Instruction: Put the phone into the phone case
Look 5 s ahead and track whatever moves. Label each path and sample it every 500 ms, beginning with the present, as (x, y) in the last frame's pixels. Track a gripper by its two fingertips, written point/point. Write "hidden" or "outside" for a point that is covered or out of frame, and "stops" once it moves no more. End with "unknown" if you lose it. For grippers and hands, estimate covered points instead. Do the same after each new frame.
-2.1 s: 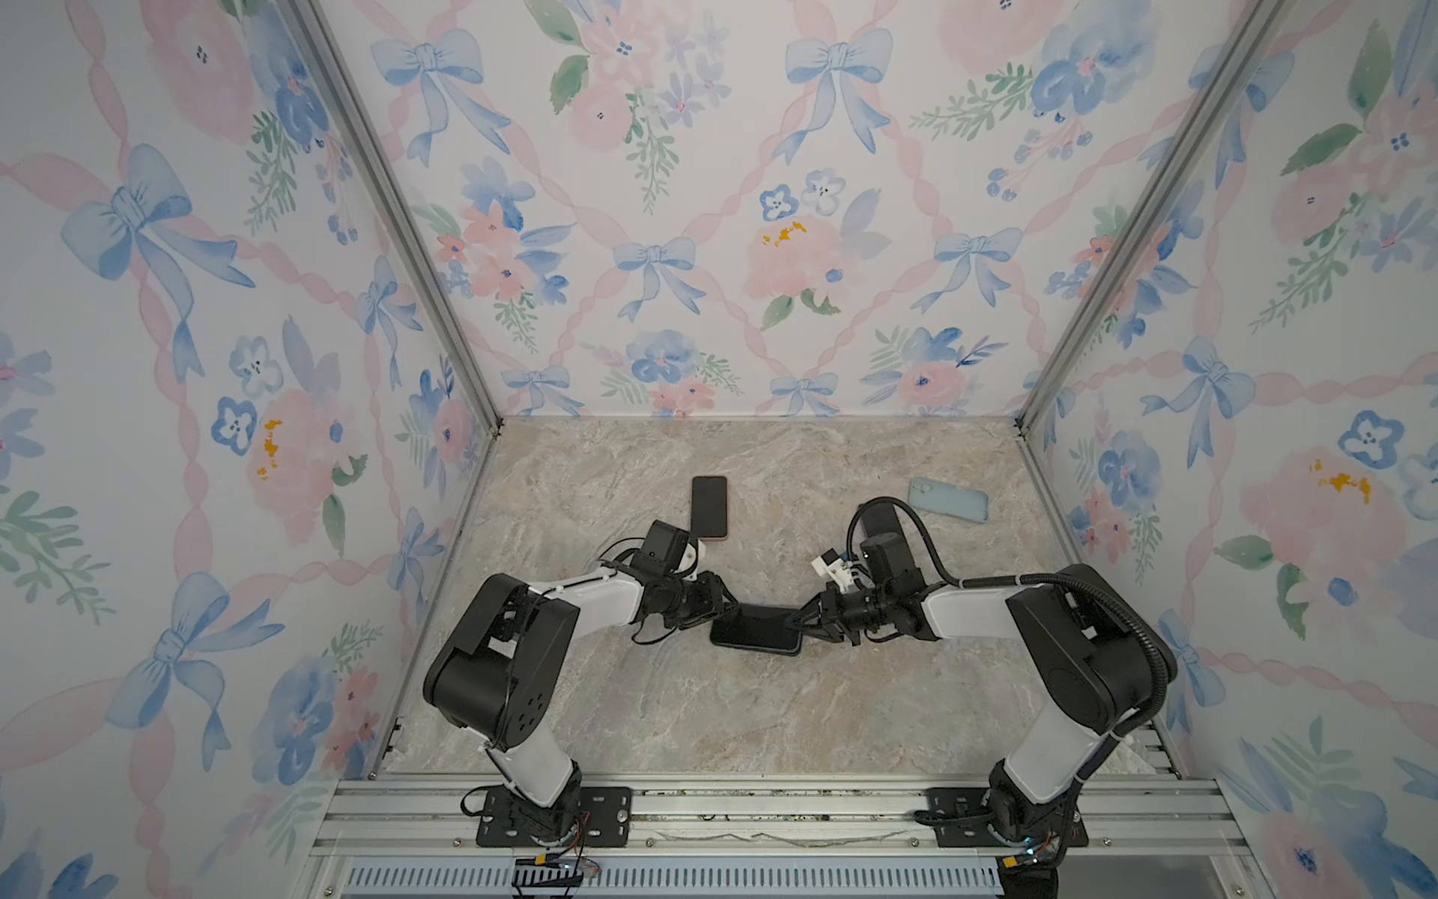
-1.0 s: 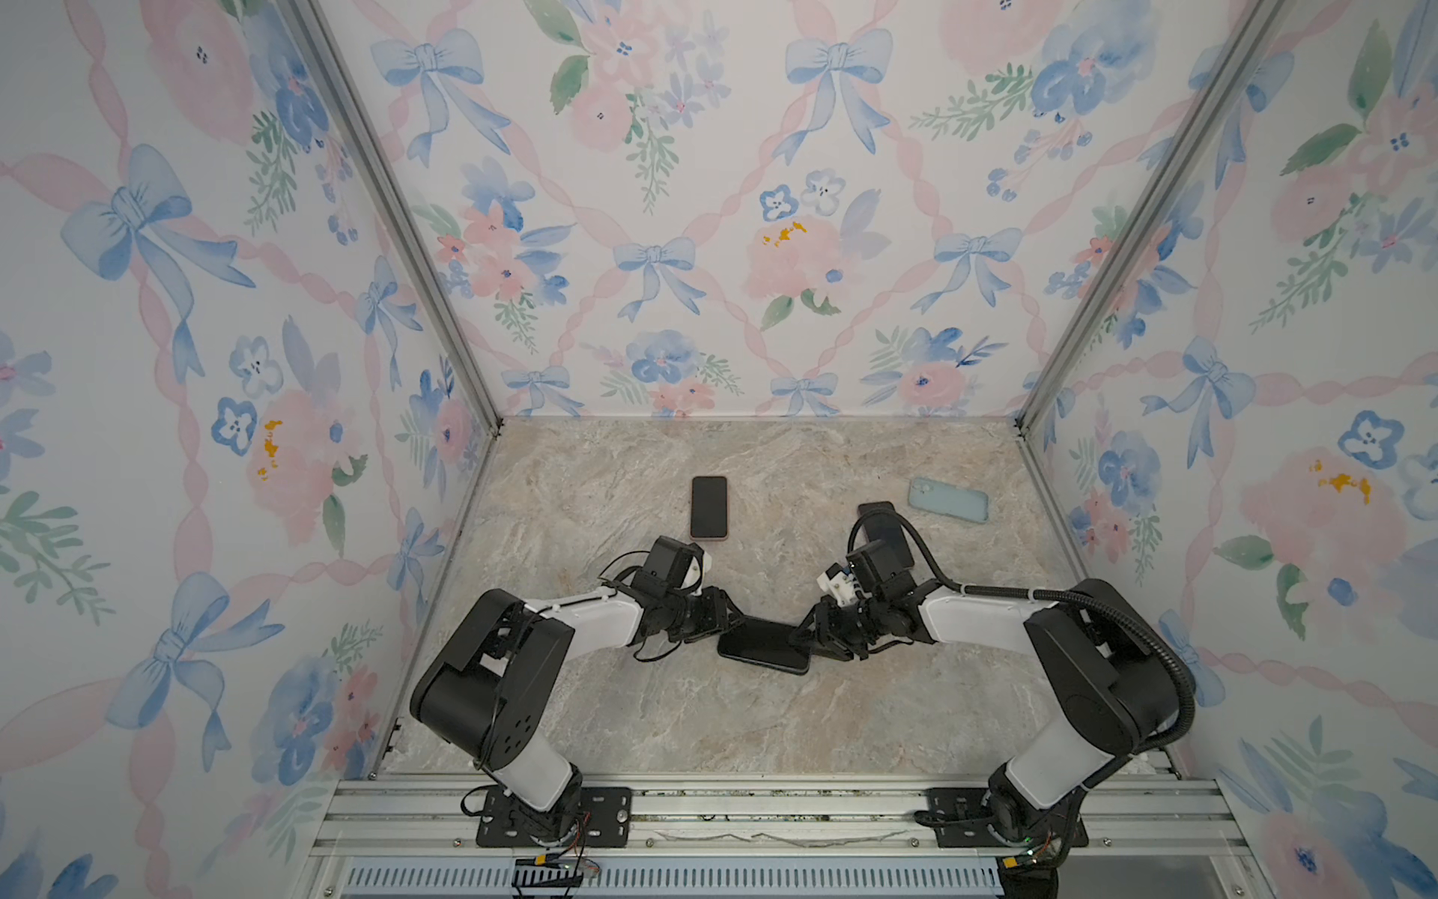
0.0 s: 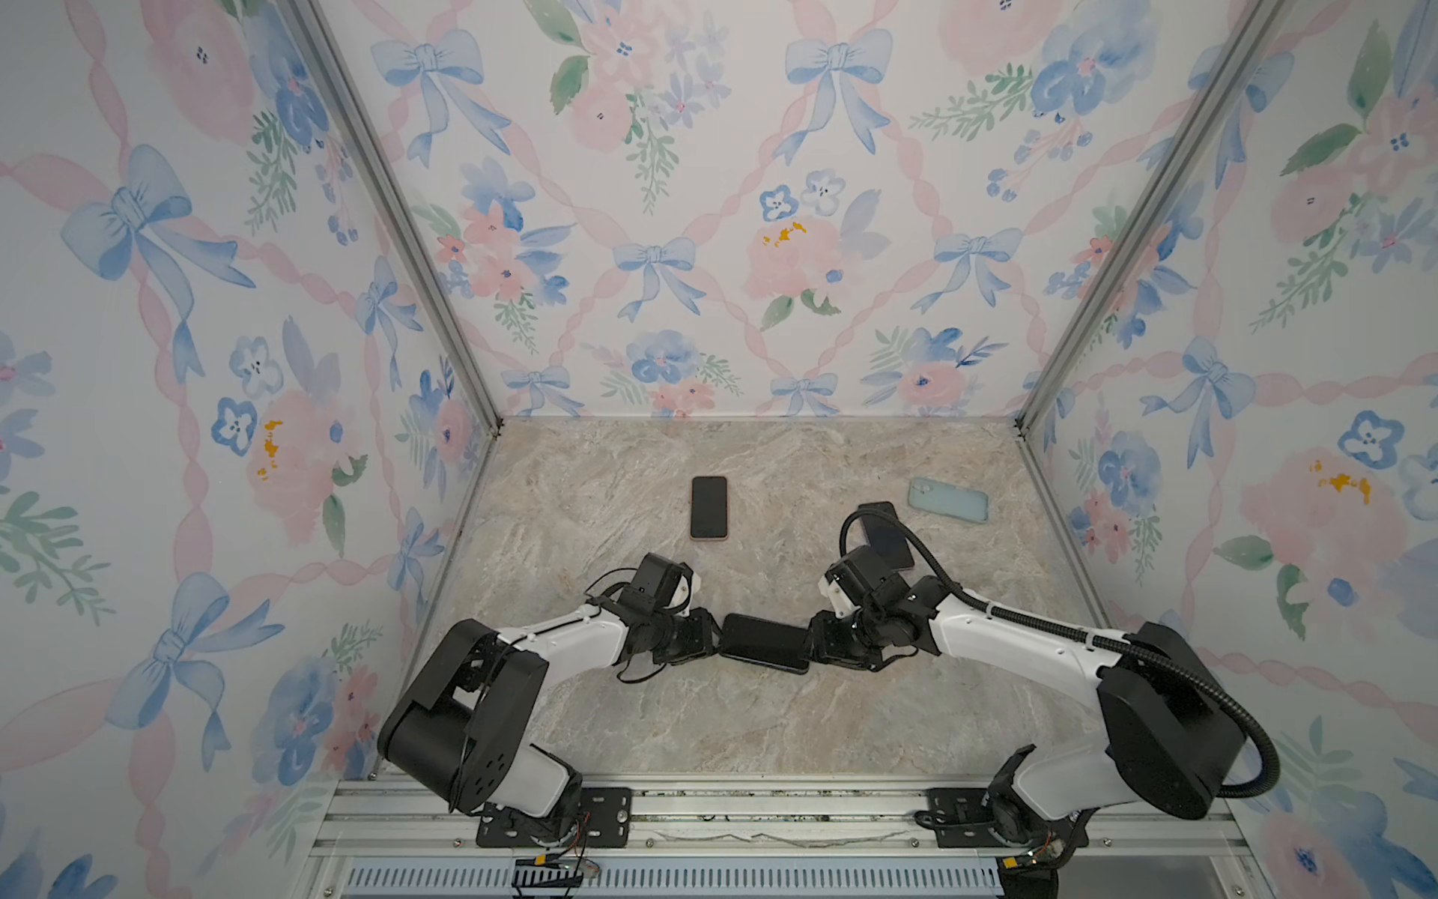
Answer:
robot's left gripper: (711, 649)/(728, 644) (718, 649)/(725, 647) (718, 646)/(731, 643) (721, 638)/(733, 637) (720, 638)/(730, 637) (709, 641)/(730, 638) (726, 668)/(751, 663) (738, 657)/(760, 652) (748, 646)/(762, 643) (747, 644)/(757, 642) (746, 658)/(753, 656)
robot's right gripper: (800, 654)/(823, 658) (795, 660)/(817, 665) (796, 665)/(810, 668) (800, 667)/(807, 668) (797, 668)/(803, 669) (795, 663)/(810, 664) (798, 633)/(824, 625) (785, 639)/(805, 633) (780, 658)/(796, 652) (782, 649)/(808, 649) (783, 644)/(809, 656)

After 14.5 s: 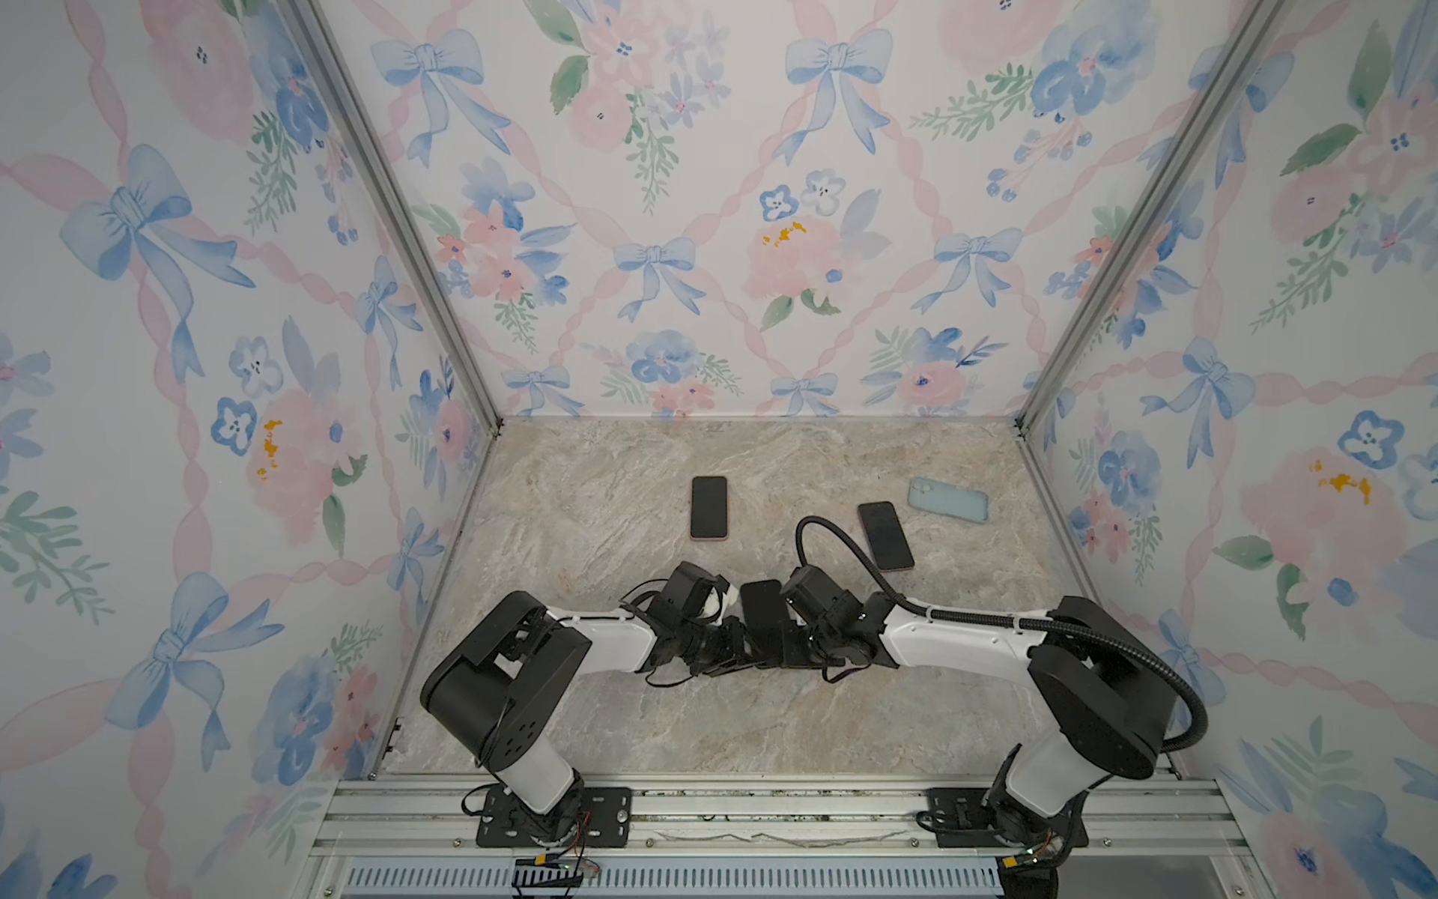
black phone in dark case: (766, 623) (768, 623) (770, 623) (771, 623) (772, 623) (774, 623) (775, 623) (779, 605) (779, 550) (770, 528) (764, 517)
robot's left gripper: (754, 664)/(767, 659) (751, 663)/(764, 659) (751, 654)/(766, 648) (756, 651)/(768, 646) (734, 649)/(750, 644) (710, 644)/(739, 636) (708, 644)/(741, 634) (708, 642)/(740, 633) (704, 610)/(736, 600) (706, 599)/(736, 588) (704, 597)/(733, 586)
robot's right gripper: (782, 657)/(785, 657) (785, 657)/(795, 656) (789, 644)/(807, 642) (790, 647)/(799, 646) (783, 635)/(807, 632) (756, 625)/(806, 618) (751, 632)/(797, 624) (760, 624)/(800, 619) (760, 547)/(799, 546) (748, 527)/(785, 529) (744, 514)/(779, 517)

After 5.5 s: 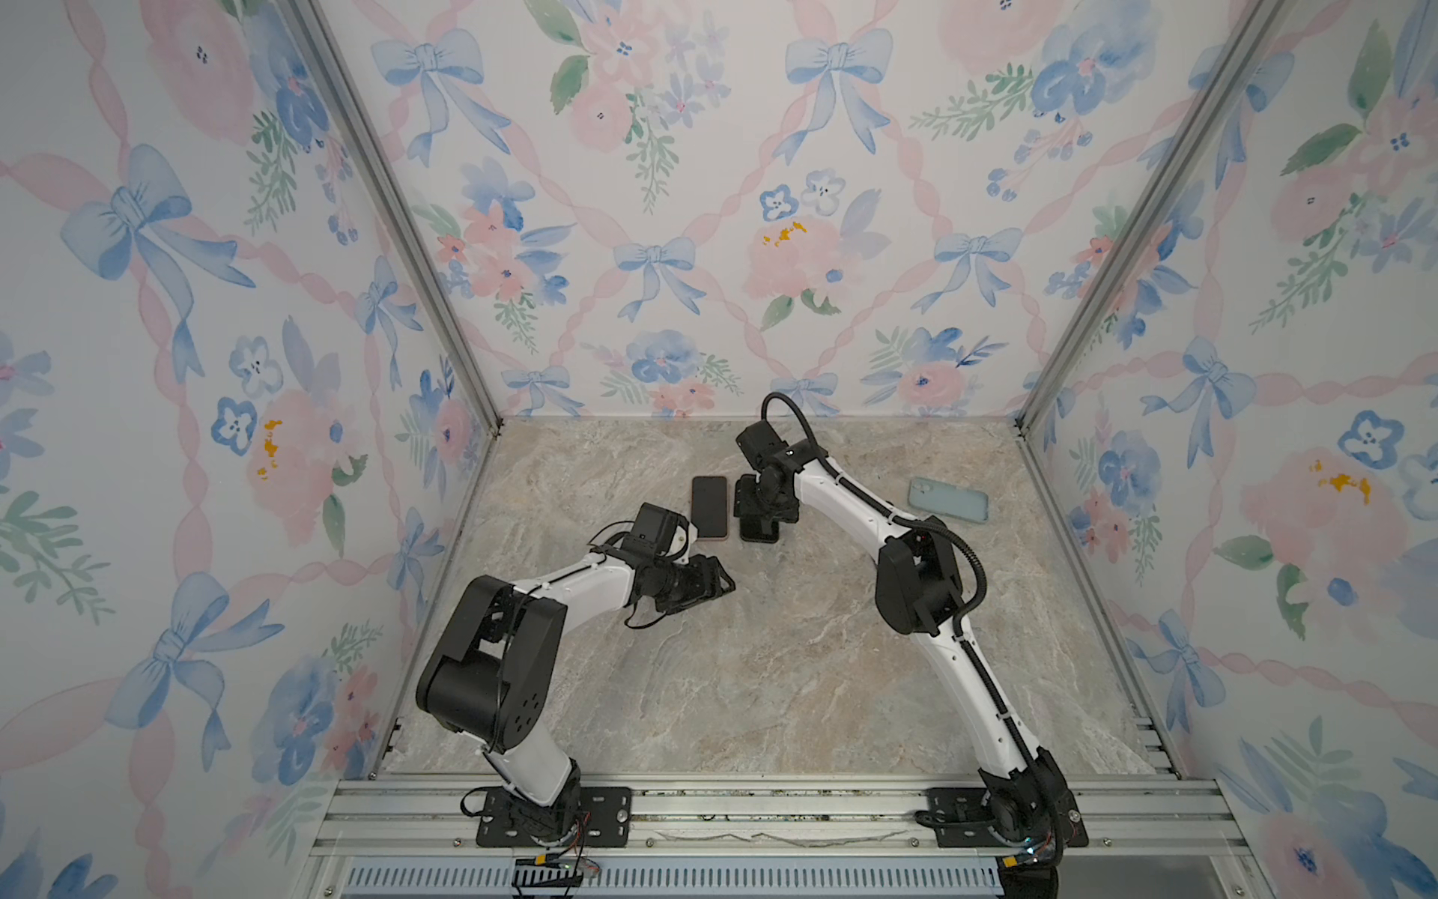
light blue phone case: (948, 499) (948, 499) (948, 499) (948, 499) (948, 499) (948, 499) (948, 502) (947, 512) (943, 528) (890, 561) (797, 616)
robot's left gripper: (703, 598)/(733, 587) (703, 599)/(733, 587) (718, 611)/(748, 601) (754, 617)/(785, 612) (759, 617)/(790, 611) (762, 615)/(793, 609) (762, 614)/(793, 608) (762, 614)/(793, 608) (761, 613)/(793, 607) (734, 643)/(765, 636) (708, 651)/(739, 640)
robot's right gripper: (742, 509)/(776, 513) (736, 507)/(777, 511) (769, 496)/(808, 492) (911, 517)/(950, 515) (925, 525)/(964, 521) (928, 510)/(964, 505) (931, 512)/(953, 511) (933, 516)/(939, 516) (929, 523)/(930, 523) (866, 557)/(866, 556) (774, 615)/(776, 615)

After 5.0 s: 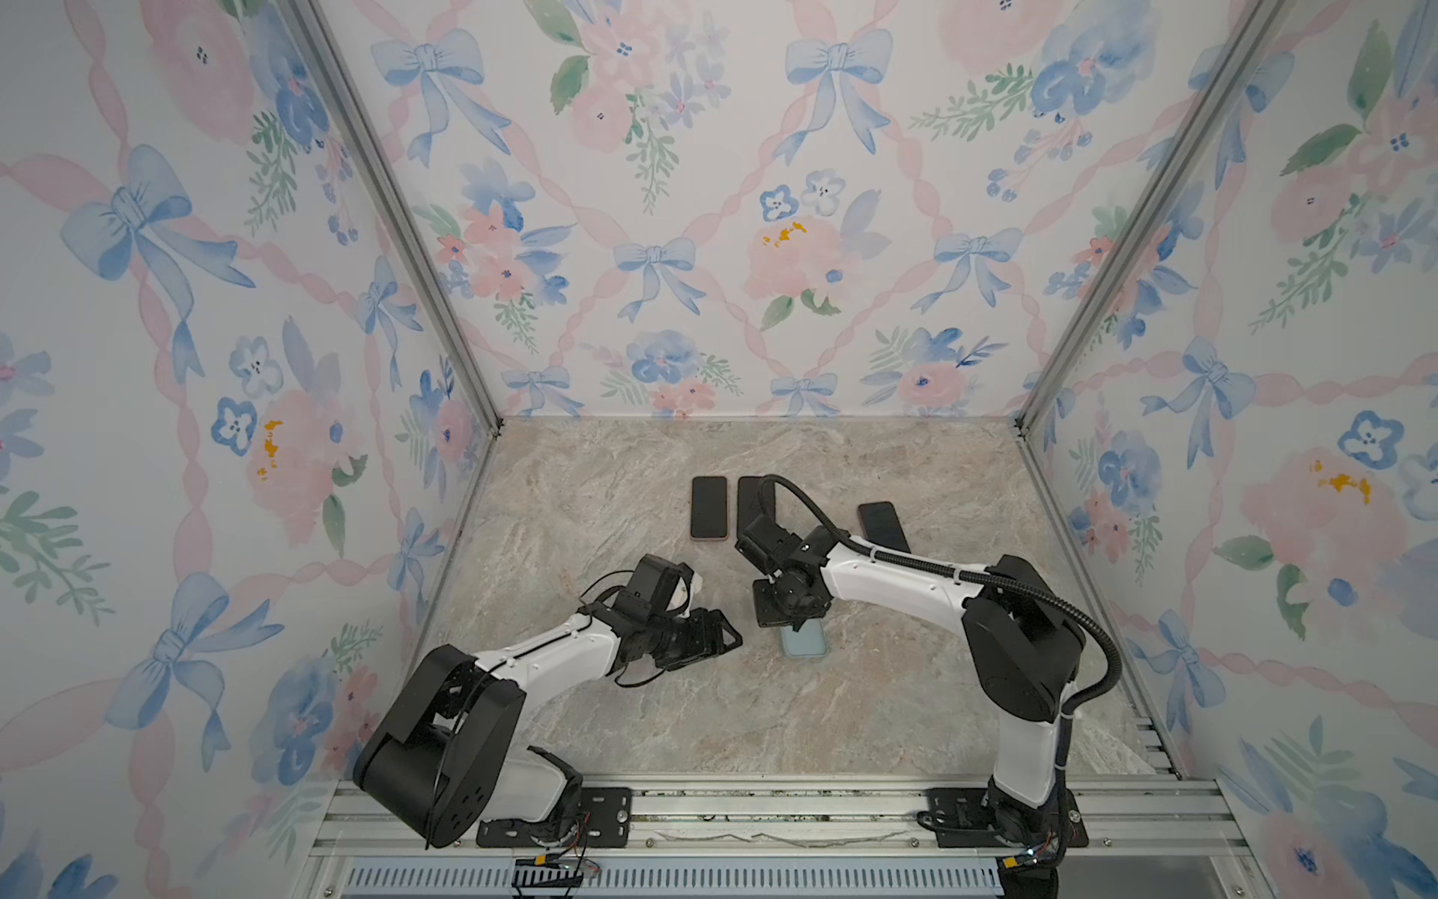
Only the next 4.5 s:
bare black phone: (885, 535) (885, 535) (885, 535) (885, 535) (885, 535) (885, 535) (875, 553) (860, 578) stops
robot's left gripper: (709, 652)/(740, 641) (707, 650)/(738, 639) (748, 618)/(779, 611) (799, 569)/(829, 563) (800, 559)/(829, 551) (809, 553)/(837, 545) (816, 551)/(842, 542) (823, 553)/(847, 543) (841, 557)/(859, 548) (839, 564)/(851, 557)
robot's right gripper: (777, 614)/(779, 614) (752, 631)/(768, 630) (792, 575)/(827, 567) (867, 552)/(915, 548) (868, 551)/(912, 549) (870, 548)/(905, 547) (859, 570)/(894, 569) (845, 594)/(880, 593) (837, 598)/(871, 599) (836, 598)/(869, 599)

